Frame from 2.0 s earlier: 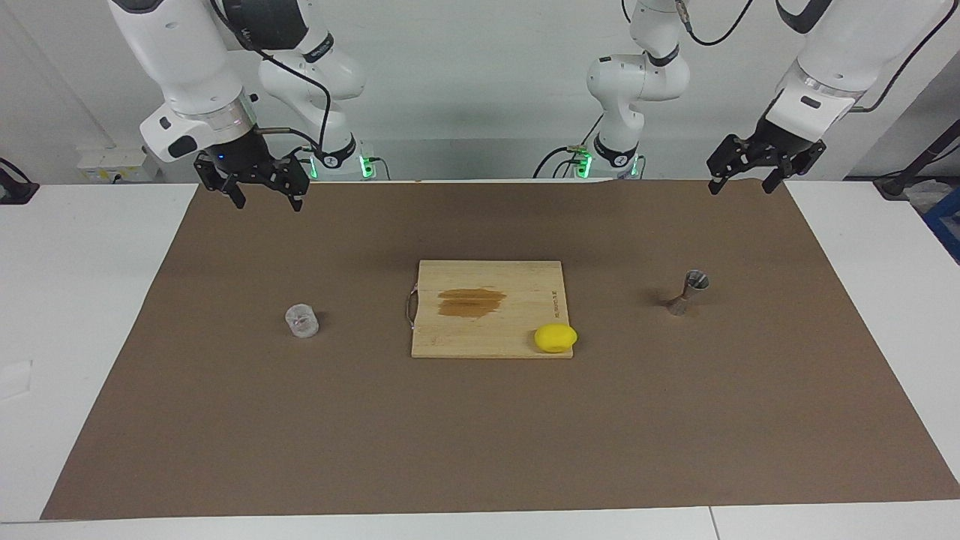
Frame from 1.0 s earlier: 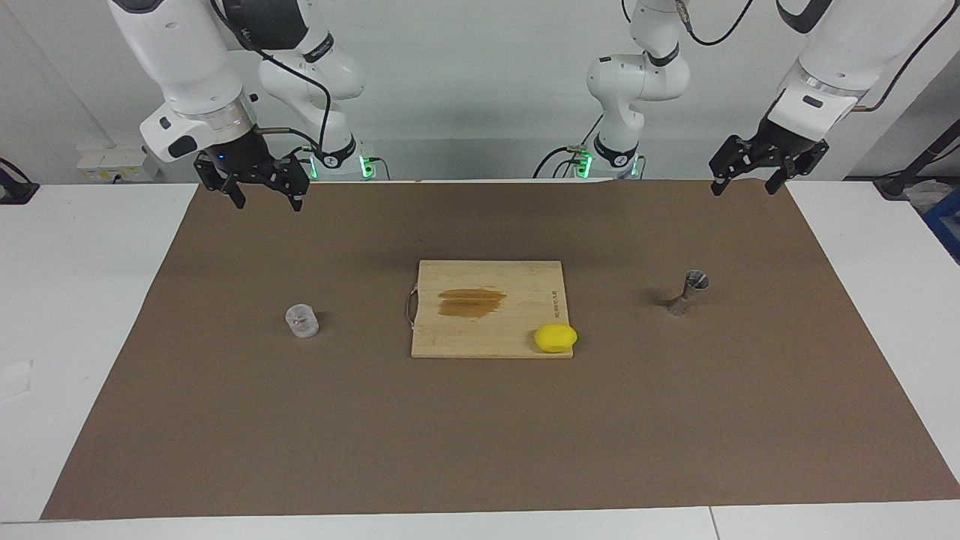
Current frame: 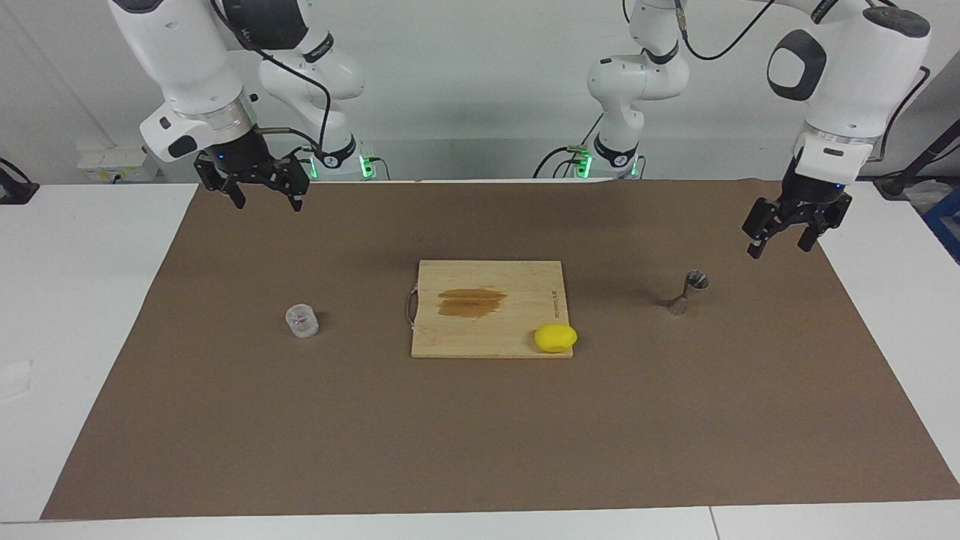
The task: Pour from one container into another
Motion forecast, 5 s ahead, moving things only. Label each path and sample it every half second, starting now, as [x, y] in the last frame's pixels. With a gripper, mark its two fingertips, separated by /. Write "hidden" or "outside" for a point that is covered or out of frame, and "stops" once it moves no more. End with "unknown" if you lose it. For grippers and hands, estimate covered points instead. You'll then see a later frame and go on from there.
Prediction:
robot's left gripper: [756, 255]/[803, 248] [739, 278]/[784, 271] [708, 276]/[754, 271] [658, 254]/[705, 254] [680, 242]/[725, 262] [711, 236]/[750, 264] [730, 238]/[764, 275] [728, 242]/[755, 284] [723, 244]/[748, 283] [706, 256]/[728, 290] [703, 259]/[724, 293]

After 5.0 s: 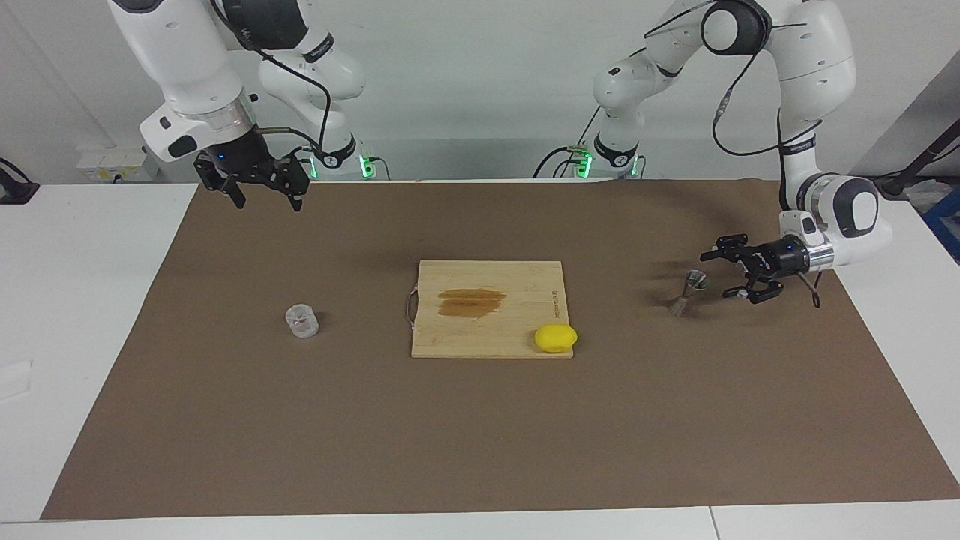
metal jigger: [689, 293] [689, 293] [689, 293] [688, 293] [687, 293] [686, 292] [653, 291] [619, 289] [563, 285] [492, 279] [466, 282]
robot's left gripper: [703, 259]/[724, 293] [694, 263]/[715, 297] [687, 264]/[706, 298] [686, 264]/[706, 298] [684, 272]/[696, 293] [684, 273]/[695, 292] [681, 271]/[693, 290] [628, 266]/[636, 286] [568, 259]/[572, 280] [493, 257]/[497, 278] [459, 265]/[464, 285]
robot's right gripper: [244, 204]/[297, 207] [244, 204]/[297, 207] [244, 204]/[297, 207] [244, 204]/[297, 207] [244, 204]/[297, 207] [244, 204]/[297, 207] [244, 204]/[297, 207] [243, 204]/[295, 207] [242, 204]/[294, 207] [241, 204]/[286, 213] [261, 228]/[285, 254]

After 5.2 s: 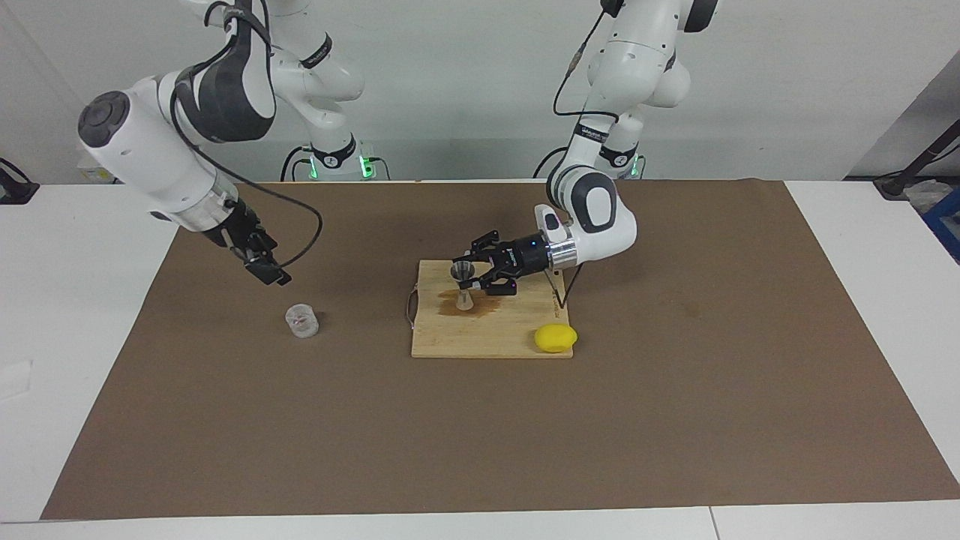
small clear glass: [302, 320] [302, 320] [302, 320] [302, 320] [302, 322] [324, 316] [376, 295] [422, 279] [436, 279] stops
robot's left gripper: [455, 266]/[461, 286] [452, 276]/[459, 295] [454, 272]/[463, 299] [459, 270]/[471, 305] [477, 273]/[492, 308] [518, 261]/[531, 295] [585, 235]/[591, 268] [643, 215]/[646, 252] [681, 195]/[689, 234] [674, 169]/[698, 207] [678, 161]/[719, 185]
robot's right gripper: [272, 246]/[286, 277] [279, 294]/[274, 332] [285, 305]/[278, 343] [301, 306]/[294, 343] [312, 317]/[307, 337] [322, 309]/[318, 330] [382, 287]/[384, 306] [425, 272]/[431, 291] [432, 277]/[437, 296] [437, 276]/[444, 295] [438, 271]/[447, 289]

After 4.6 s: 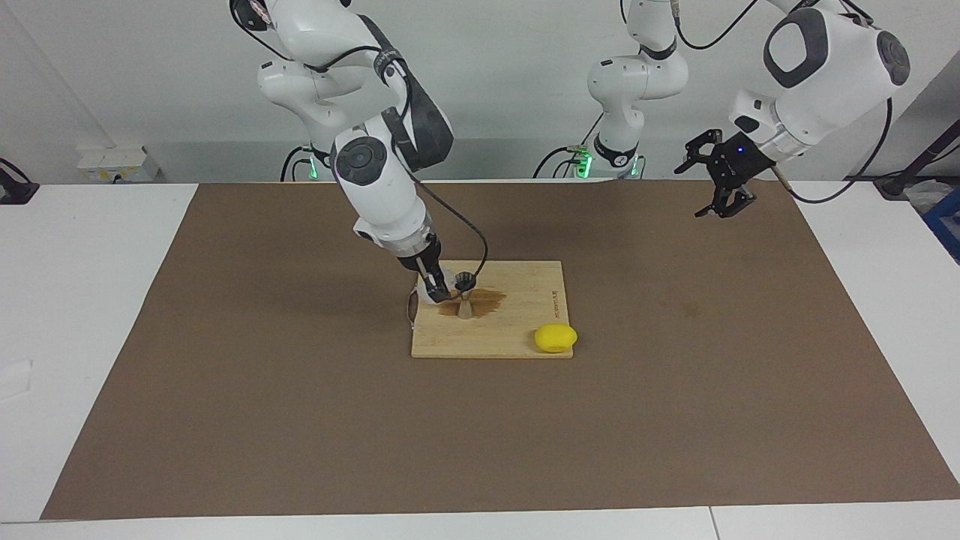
small clear glass: [442, 280] [434, 282] [436, 281] [441, 277] [442, 277] [443, 277] [443, 277] [439, 281] [418, 292] [376, 304] [332, 307]
robot's left gripper: [673, 164]/[703, 200] [682, 160]/[727, 179] [734, 152]/[786, 164] [764, 161]/[817, 165] [758, 160]/[810, 163] [763, 177]/[817, 182] [762, 190]/[813, 189] [759, 198]/[809, 196] [756, 199]/[805, 196] stops
robot's right gripper: [438, 273]/[446, 292] [435, 271]/[446, 289] [438, 271]/[450, 288] [440, 270]/[454, 287] [438, 272]/[452, 288] [440, 271]/[454, 287] [440, 273]/[453, 289] [438, 275]/[448, 293] [421, 282]/[428, 302] [376, 297]/[380, 317] [331, 300]/[333, 319]

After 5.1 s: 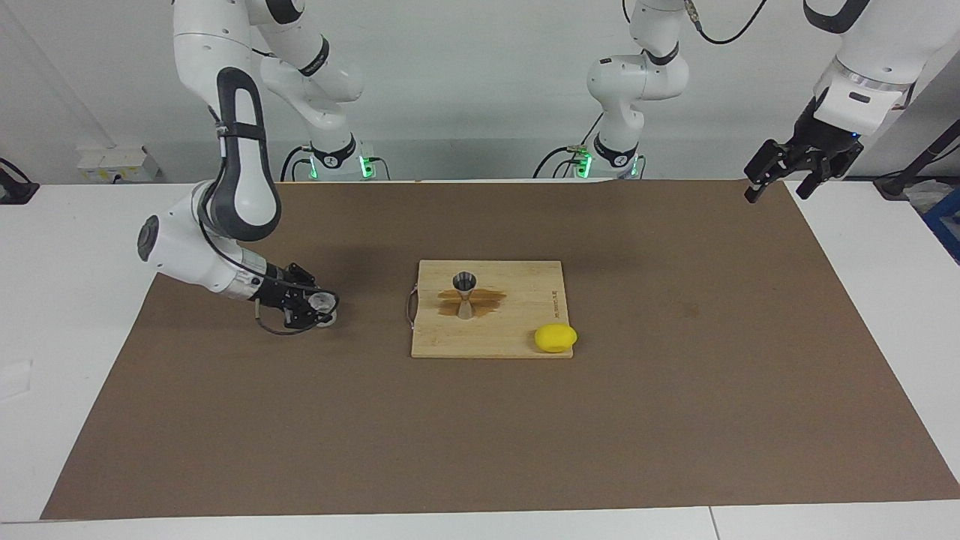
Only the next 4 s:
small clear glass: [322, 307] [300, 309] stops
robot's right gripper: [322, 300]/[324, 318] [303, 299]/[303, 318] [292, 289]/[291, 322] [283, 272]/[298, 301] [279, 256]/[320, 271] [234, 211]/[288, 219] [218, 194]/[274, 198] [222, 196]/[277, 199] [231, 197]/[284, 199]

